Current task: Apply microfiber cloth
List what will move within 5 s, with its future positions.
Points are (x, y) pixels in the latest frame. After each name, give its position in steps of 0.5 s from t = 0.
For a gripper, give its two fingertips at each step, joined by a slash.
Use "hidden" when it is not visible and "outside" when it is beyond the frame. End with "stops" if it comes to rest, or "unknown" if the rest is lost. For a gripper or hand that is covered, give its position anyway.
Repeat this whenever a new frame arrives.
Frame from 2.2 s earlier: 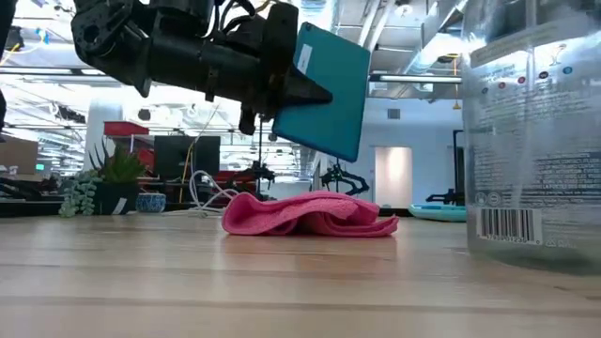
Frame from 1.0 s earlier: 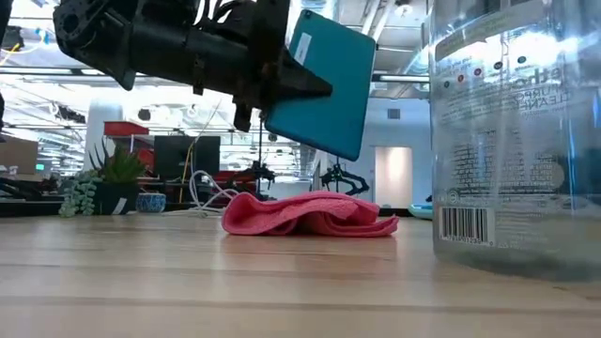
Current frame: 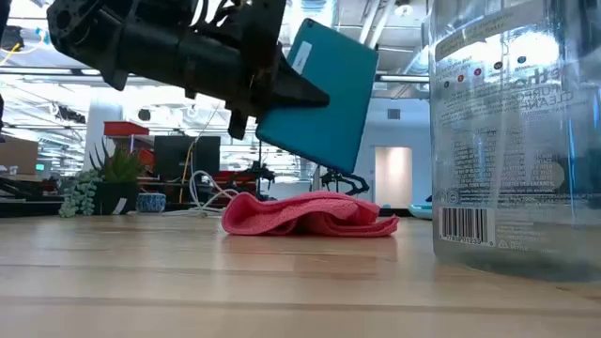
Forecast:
teal tablet: (318, 96) (318, 97) (318, 97) (318, 97) (316, 89) (313, 76) (311, 68) (310, 61) (308, 54) (306, 47) (304, 53)
clear spray bottle: (538, 79) (538, 79) (517, 82) (495, 86) (468, 91) (447, 96) (442, 97) stops
left gripper: (329, 100)/(325, 103) (329, 100)/(325, 103) (329, 102)/(325, 105) (329, 103)/(325, 106) (326, 96)/(322, 99) (322, 83)/(318, 87) (320, 74)/(316, 78) (318, 66)/(314, 70) (316, 58)/(312, 63) (314, 51)/(310, 56) (313, 59)/(310, 64)

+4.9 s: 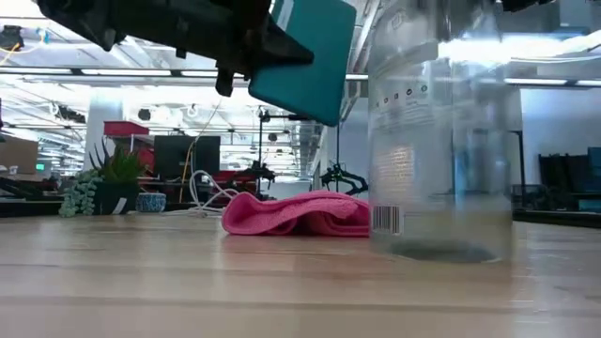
teal tablet: (304, 53) (304, 56) (305, 56) (305, 55) (304, 54) (295, 52) (287, 51) (280, 55) (279, 55) (279, 57) (278, 61)
clear spray bottle: (439, 98) (433, 99) (419, 100) (405, 102) (392, 103) (387, 104) (381, 104) (379, 107) (380, 106) (380, 106) (489, 85)
left gripper: (314, 58)/(310, 63) (313, 62)/(309, 67) (313, 61)/(310, 66) (314, 60)/(310, 65) (313, 59)/(309, 64) (303, 59)/(300, 63) (293, 58)/(290, 63) (288, 62)/(285, 66) (288, 63)/(285, 67) (287, 65)/(285, 69) (285, 69)/(283, 72)

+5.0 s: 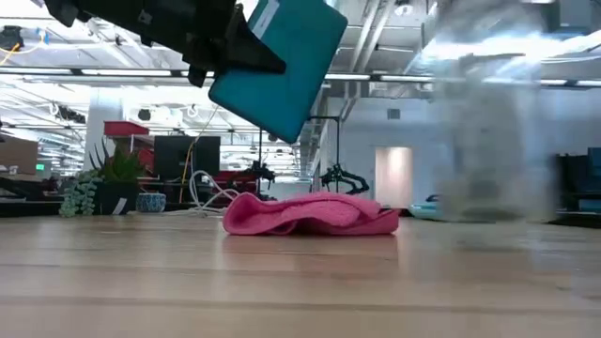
teal tablet: (278, 61) (279, 65) (291, 95) (292, 96) (291, 100) (286, 100) (284, 104) (284, 120) (286, 121) (300, 137) (310, 107)
left gripper: (285, 69)/(283, 72) (288, 73)/(285, 77) (300, 104)/(297, 107) (300, 107)/(296, 109) (297, 113)/(294, 115) (294, 111)/(291, 114) (293, 112)/(291, 115) (289, 129)/(286, 131) (292, 132)/(289, 134) (306, 150)/(302, 152) (316, 117)/(312, 120)
right gripper: outside outside outside outside outside outside (428, 177)/(435, 182) (431, 173)/(438, 179) (424, 174)/(430, 179) (425, 153)/(432, 161) (427, 151)/(434, 158)

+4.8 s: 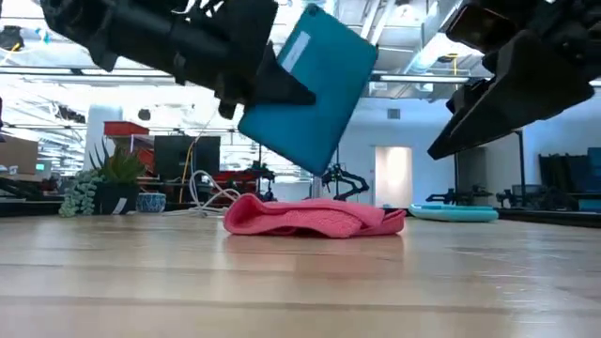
teal tablet: (309, 90) (311, 133) (315, 123) (319, 103) (320, 93) (322, 83) (322, 78) (328, 84) (335, 87) (333, 79) (295, 110)
left gripper: (316, 100)/(312, 103) (317, 143)/(313, 145) (321, 132)/(317, 134) (324, 110)/(321, 113) (327, 101)/(323, 105) (329, 93)/(325, 96) (330, 90)/(326, 94) (328, 88)/(322, 93) (318, 105)/(310, 110) (313, 116)/(308, 120) (276, 139)/(273, 142)
right gripper: (428, 152)/(435, 159) (425, 151)/(432, 158) (413, 113)/(413, 125) (399, 72)/(393, 88) (387, 55)/(386, 68) (375, 39)/(379, 48) (364, 29)/(365, 40) (363, 32)/(364, 42) (367, 36)/(371, 41) (364, 30)/(368, 36) (374, 79)/(371, 94)

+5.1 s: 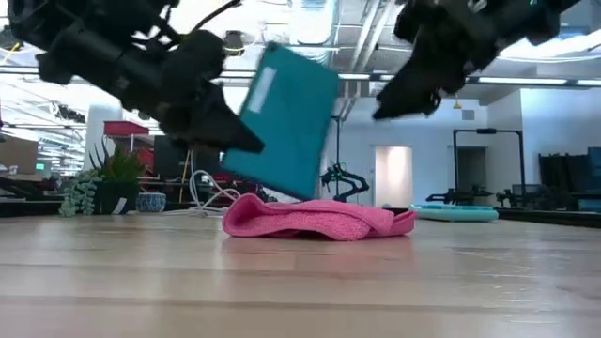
teal tablet: (282, 122) (243, 130) (243, 119) (269, 96) (296, 73) (311, 81) (325, 88) (334, 95) stops
pink microfiber cloth: (316, 220) (314, 220) (324, 188) (343, 134) (361, 81) (349, 72) (338, 63) (331, 58) (330, 58) (328, 51) (358, 88)
left gripper: (263, 147)/(260, 149) (226, 151)/(224, 153) (227, 136)/(225, 139) (253, 109)/(251, 114) (279, 83)/(277, 88) (297, 93)/(294, 99) (315, 104)/(310, 109) (325, 111)/(320, 117) (323, 113)/(318, 119) stops
right gripper: (377, 97)/(373, 116) (317, 187)/(314, 190) (304, 184)/(303, 183) (323, 121)/(324, 123) (342, 57)/(346, 63) (330, 54)/(334, 59) (318, 51)/(322, 56) (309, 52)/(314, 55) (304, 56)/(310, 60) (302, 46)/(307, 50) (336, 87)/(342, 91)

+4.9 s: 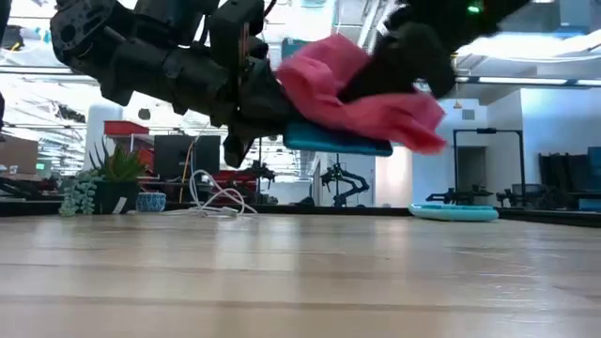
teal tablet: (335, 98) (335, 92) (337, 89) (339, 78) (340, 73) (341, 70) (328, 30) (330, 25) (346, 58) (349, 55) (352, 53)
pink microfiber cloth: (358, 96) (358, 57) (375, 104) (359, 51) (366, 53) (382, 77) (352, 71) (378, 39) (374, 11) (377, 21) (380, 31)
left gripper: (320, 115)/(316, 121) (323, 110)/(318, 116) (324, 106)/(319, 112) (327, 97)/(322, 103) (328, 92)/(322, 98) (329, 89)/(323, 95) (317, 44)/(314, 51) (317, 38)/(314, 44) (337, 90)/(332, 95) (337, 85)/(332, 90) (338, 80)/(332, 85)
right gripper: (336, 97)/(342, 100) (337, 48)/(342, 52) (350, 100)/(355, 104) (332, 42)/(338, 46) (339, 45)/(344, 48) (354, 71)/(359, 75) (322, 56)/(329, 60) (347, 23)/(352, 27) outside outside outside

